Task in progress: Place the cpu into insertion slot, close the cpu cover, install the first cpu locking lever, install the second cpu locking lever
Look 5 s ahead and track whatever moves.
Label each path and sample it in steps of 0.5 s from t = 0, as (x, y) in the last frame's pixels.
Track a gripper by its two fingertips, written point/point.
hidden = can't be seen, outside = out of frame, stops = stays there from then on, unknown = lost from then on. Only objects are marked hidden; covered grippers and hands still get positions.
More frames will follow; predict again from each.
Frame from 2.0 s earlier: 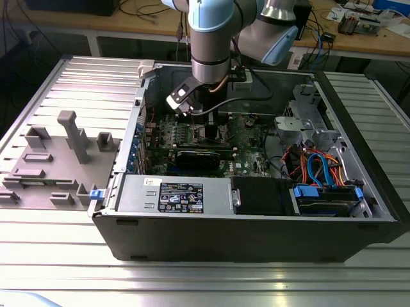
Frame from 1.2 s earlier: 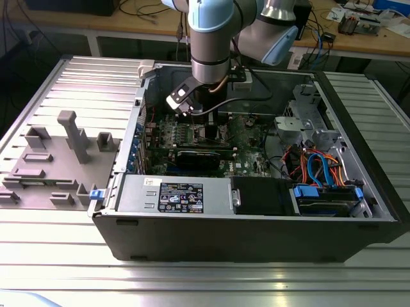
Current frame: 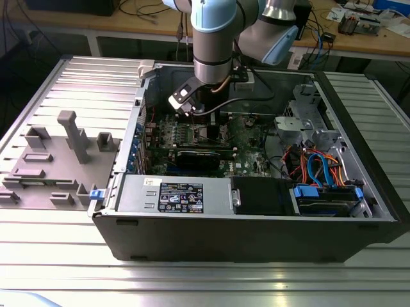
gripper: (212, 142)/(211, 130) (212, 143)/(211, 130) (212, 143)/(211, 129) (212, 140)/(211, 126) (212, 135)/(212, 126) (211, 130)/(211, 129) stops

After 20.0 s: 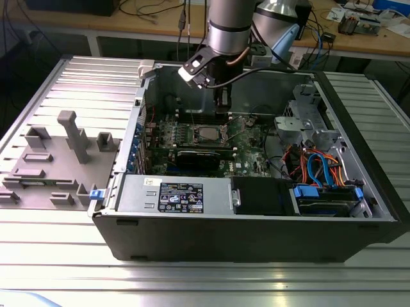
gripper: (219, 119)/(219, 118) (220, 119)/(220, 118) (220, 119)/(220, 119) (220, 119)/(220, 119) (220, 118)/(220, 118) (223, 117)/(223, 117) (228, 117)/(228, 117) (234, 118)/(234, 117) (237, 118)/(237, 118) (241, 118)/(241, 118) (247, 119)/(247, 118)

